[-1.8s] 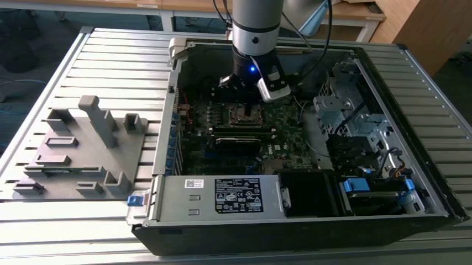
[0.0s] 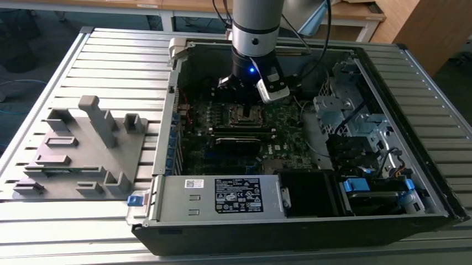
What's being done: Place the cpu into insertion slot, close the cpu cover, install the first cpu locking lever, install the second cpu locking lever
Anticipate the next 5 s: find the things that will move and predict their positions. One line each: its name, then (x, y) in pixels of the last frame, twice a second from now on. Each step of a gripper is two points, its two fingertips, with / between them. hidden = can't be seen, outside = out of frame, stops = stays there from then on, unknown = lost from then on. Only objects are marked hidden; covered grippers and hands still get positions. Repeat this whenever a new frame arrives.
gripper: (248, 115)/(248, 115) (248, 115)/(248, 115) (248, 115)/(248, 115) (248, 116)/(248, 116) (246, 117)/(246, 117) (245, 118)/(245, 118) (243, 119)/(243, 119) stops

